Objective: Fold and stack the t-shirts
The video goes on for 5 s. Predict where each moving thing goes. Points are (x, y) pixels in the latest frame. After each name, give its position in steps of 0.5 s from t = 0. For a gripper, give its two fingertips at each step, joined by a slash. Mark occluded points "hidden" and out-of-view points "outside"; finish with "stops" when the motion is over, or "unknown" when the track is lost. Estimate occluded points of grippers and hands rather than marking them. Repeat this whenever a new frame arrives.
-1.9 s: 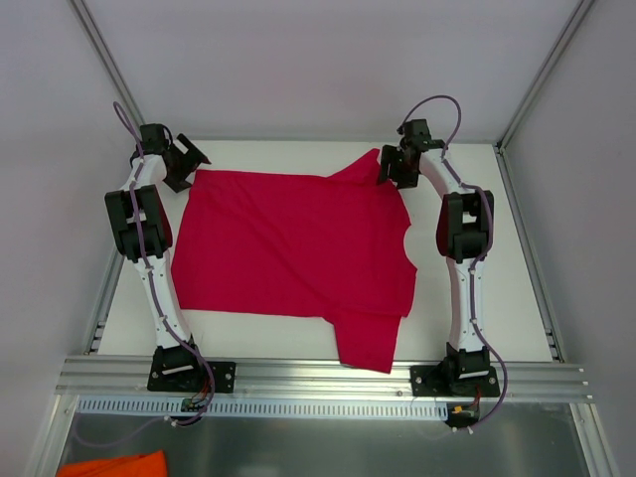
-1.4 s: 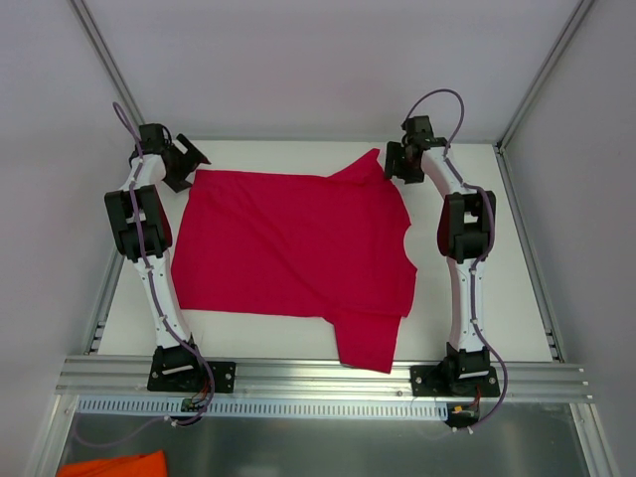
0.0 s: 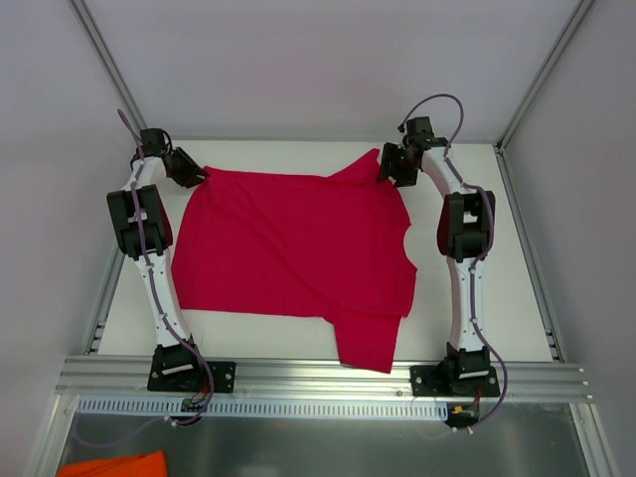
red t-shirt: (302, 249) (302, 249) (302, 249) (304, 247) (303, 253) (303, 259) (302, 264) (302, 265) (302, 263) (301, 262) (300, 258)
robot's left gripper: (204, 180)/(208, 175) (205, 180)/(208, 176) (206, 178)/(206, 177) (208, 170)/(208, 169) (211, 183)/(211, 182) (213, 200)/(213, 199) (204, 209)/(204, 208) (197, 220)/(198, 220) (191, 230)/(191, 230) (194, 208)/(194, 208) (189, 164)/(189, 163)
robot's right gripper: (378, 182)/(395, 186) (381, 184)/(390, 187) (386, 188)/(386, 188) (397, 176)/(397, 176) (403, 179)/(403, 179) (378, 228)/(378, 228) (394, 230)/(394, 230) (413, 245)/(413, 245) (423, 244)/(423, 244) (420, 231)/(420, 231) (405, 178)/(405, 178)

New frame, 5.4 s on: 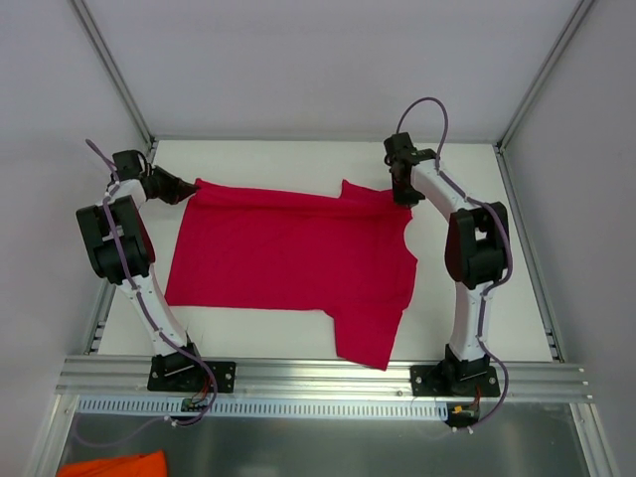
robot's left gripper: (197, 188)/(197, 187) (194, 199)/(194, 198) (190, 207)/(190, 206) (185, 212)/(185, 211) (188, 226)/(188, 225) (180, 239)/(192, 210) (180, 214)/(189, 186) (195, 212)/(202, 188) (196, 224)/(206, 203) (190, 225)/(201, 207) (192, 224)/(199, 214)
robot's right gripper: (410, 206)/(410, 206) (412, 218)/(412, 218) (411, 226)/(411, 226) (407, 237)/(407, 237) (409, 243)/(409, 243) (396, 247)/(422, 243) (393, 230)/(412, 227) stops

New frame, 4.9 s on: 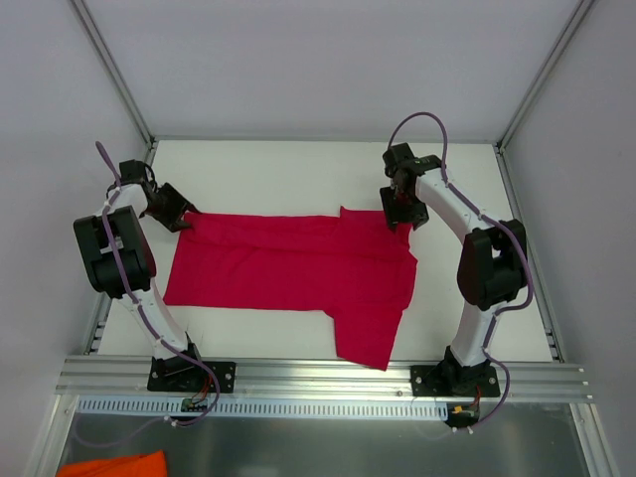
robot's left gripper: (191, 224)/(199, 213) (195, 222)/(199, 215) (199, 218)/(199, 218) (199, 207)/(200, 207) (218, 234)/(218, 233) (202, 255)/(203, 254) (184, 268)/(209, 247) (204, 236)/(223, 215) (196, 236)/(212, 221) (200, 262)/(217, 246) (207, 276)/(221, 264)
robot's right gripper: (396, 231)/(413, 228) (398, 234)/(415, 231) (396, 231)/(413, 228) (389, 229)/(405, 225) (383, 222)/(398, 219) (381, 224)/(395, 221) (375, 223)/(390, 220) (359, 218)/(374, 215) (365, 226)/(380, 222) (370, 217)/(385, 214) (373, 223)/(388, 220)

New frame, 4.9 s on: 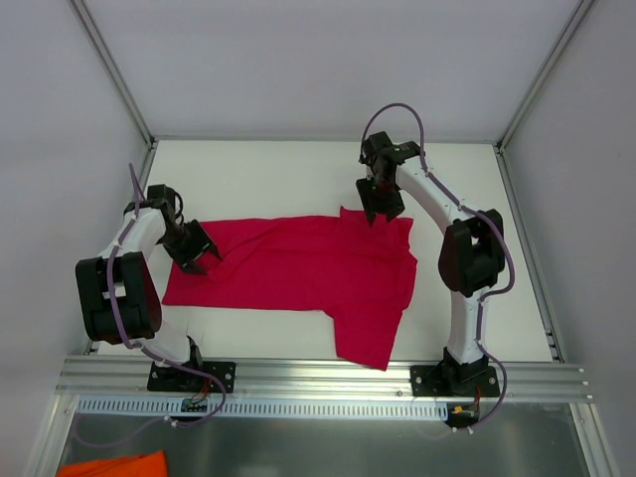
robot's left gripper: (207, 272)/(220, 260) (206, 275)/(219, 264) (204, 262)/(217, 252) (206, 270)/(217, 261) (211, 272)/(212, 272) stops
robot's right gripper: (372, 224)/(387, 221) (373, 221)/(389, 218) (375, 221)/(390, 217) (376, 221)/(391, 218) (374, 222)/(390, 218) (341, 216)/(357, 215) (333, 217)/(348, 216) (338, 208)/(347, 207) (343, 211)/(352, 210) (335, 211)/(344, 211) (340, 208)/(340, 208)

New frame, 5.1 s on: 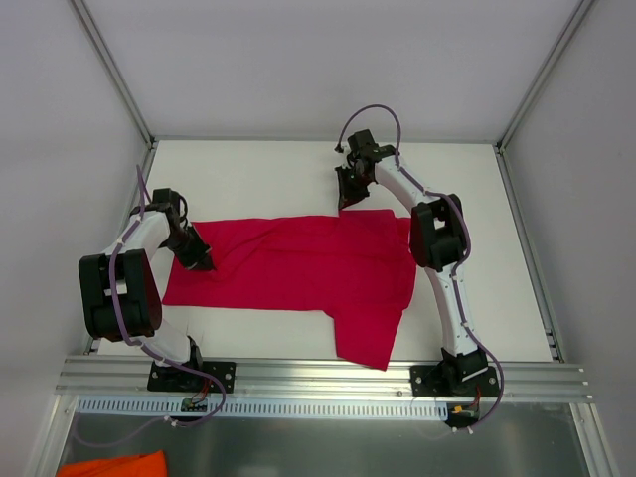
red t-shirt: (301, 269) (303, 266) (309, 251) (306, 253) (303, 259) stops
robot's left gripper: (214, 269)/(215, 269) (222, 257)/(222, 256) (214, 177)/(215, 176) (196, 182)/(196, 181) (188, 189)/(189, 189) (195, 204)/(195, 203) stops
robot's right gripper: (340, 208)/(340, 208) (356, 188)/(356, 188) (391, 138)/(391, 138) (392, 180)/(392, 180) (393, 193)/(393, 193) (381, 218)/(390, 215) (350, 212)/(363, 209) (347, 210)/(357, 208) (345, 214)/(355, 212) (345, 216)/(353, 214) (351, 218)/(351, 218)

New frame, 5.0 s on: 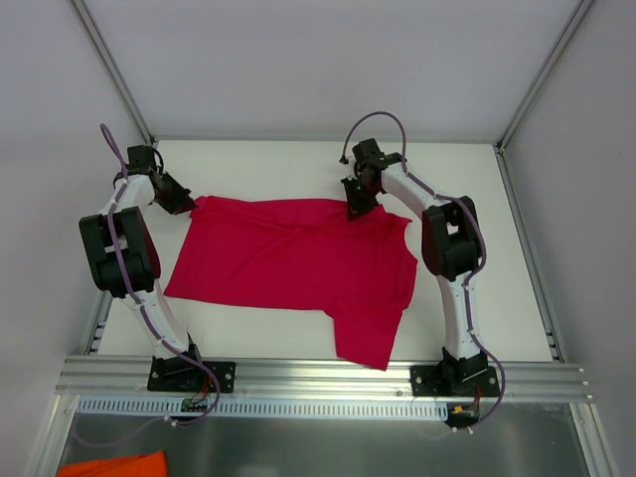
robot's left gripper: (195, 206)/(196, 206) (196, 207)/(196, 206) (195, 204)/(195, 204) (191, 210)/(192, 210) (184, 213)/(185, 213) (180, 218)/(181, 218) (179, 223)/(179, 223) (184, 234)/(184, 233) (187, 197)/(187, 196) (185, 185)/(185, 184) (188, 192)/(188, 191)
robot's right gripper: (351, 219)/(351, 219) (368, 192)/(368, 192) (390, 185)/(390, 185) (386, 205)/(386, 205) (389, 219)/(389, 219) (384, 235)/(384, 235) (382, 254)/(382, 254) (388, 251)/(388, 251) (382, 187)/(382, 187) (384, 167)/(384, 167) (386, 156)/(386, 156)

